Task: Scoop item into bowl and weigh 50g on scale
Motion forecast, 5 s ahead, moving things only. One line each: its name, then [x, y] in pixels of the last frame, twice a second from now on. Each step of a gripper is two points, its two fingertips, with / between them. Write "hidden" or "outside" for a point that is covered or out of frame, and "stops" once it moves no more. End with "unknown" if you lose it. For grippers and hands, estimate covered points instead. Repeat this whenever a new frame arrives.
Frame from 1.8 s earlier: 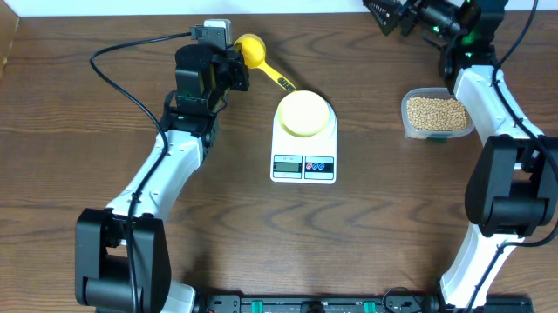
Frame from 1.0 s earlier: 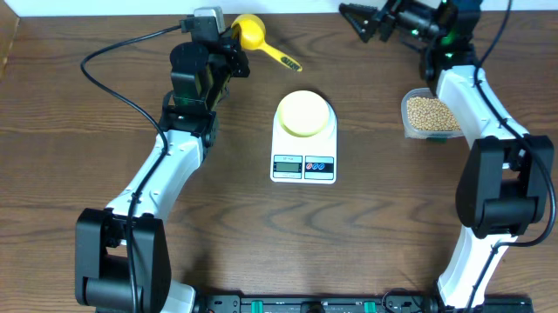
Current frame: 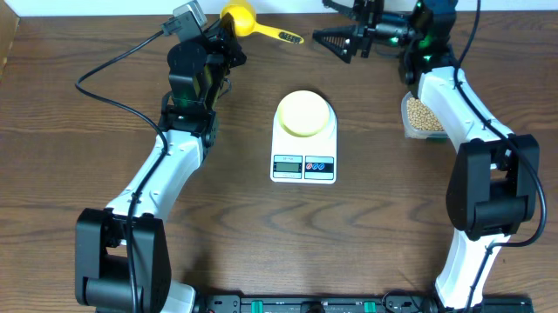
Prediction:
yellow measuring scoop: [255, 23] [261, 21] [261, 18] [261, 16] [258, 12] [255, 9] stops
robot's left gripper: [227, 17]/[228, 16] [235, 12]/[236, 12] [241, 10]/[242, 9] [241, 10]/[242, 9] [232, 7]/[232, 6] stops
robot's right gripper: [314, 35]/[323, 3] [303, 44]/[308, 12] [295, 54]/[293, 29] [292, 53]/[291, 36] [288, 36]/[290, 24] [288, 32]/[292, 9] [282, 29]/[287, 5] [281, 25]/[285, 6] [282, 22]/[284, 8] stops

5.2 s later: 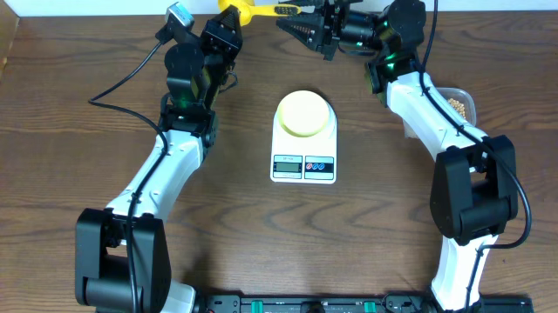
robot's left gripper: [232, 9]/[233, 8] [233, 10]/[234, 9] [235, 11]/[236, 10] [235, 11]/[236, 10] [235, 11]/[236, 10] [229, 21]/outside [231, 21]/outside [234, 42]/[249, 18] [233, 67]/[253, 43] [226, 93]/[253, 75] [217, 125]/[245, 106]
robot's right gripper: [280, 21]/[282, 11] [280, 20]/[282, 11] [280, 19]/[282, 12] [280, 18]/[282, 12] [281, 13]/[281, 13] [281, 13]/[281, 13] [291, 5]/[291, 5] outside outside stops

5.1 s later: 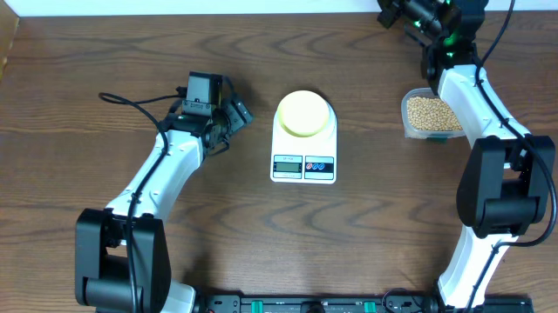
robot's left gripper: [215, 128]/[244, 109] [207, 131]/[236, 112] [202, 132]/[234, 112] [205, 136]/[239, 119] [214, 138]/[254, 139] [249, 146]/[287, 163] [267, 143]/[301, 165] [270, 139]/[304, 162] [275, 137]/[310, 158] [282, 145]/[315, 167] [281, 145]/[314, 165]

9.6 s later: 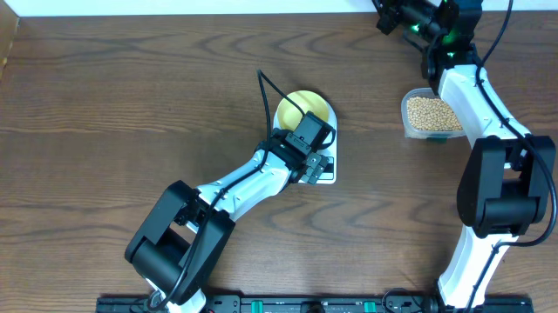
robot's left gripper: [281, 143]/[313, 163] [278, 141]/[311, 162] [276, 138]/[314, 152] [250, 136]/[291, 151] [247, 132]/[285, 150] [247, 132]/[285, 151] [247, 132]/[285, 151] [247, 132]/[285, 151] [248, 127]/[286, 146] [249, 120]/[284, 145] [242, 109]/[274, 136]

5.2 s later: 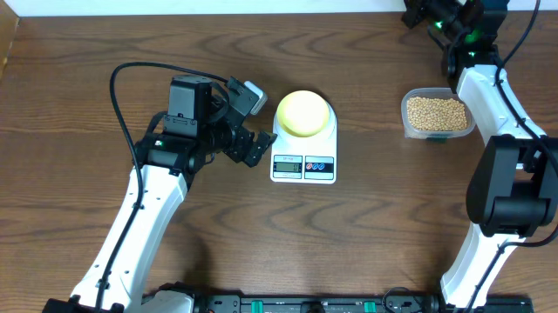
yellow measuring scoop: hidden hidden hidden [394, 4] [427, 15] [459, 31] [463, 59] [467, 79] [478, 93] [471, 98] [469, 99]
robot's right gripper: outside outside outside outside [441, 3]/[441, 3] [472, 25]/[472, 25] [471, 48]/[471, 48] [473, 63]/[473, 63] [482, 76]/[482, 76] [475, 82]/[475, 82] [472, 85]/[472, 85]

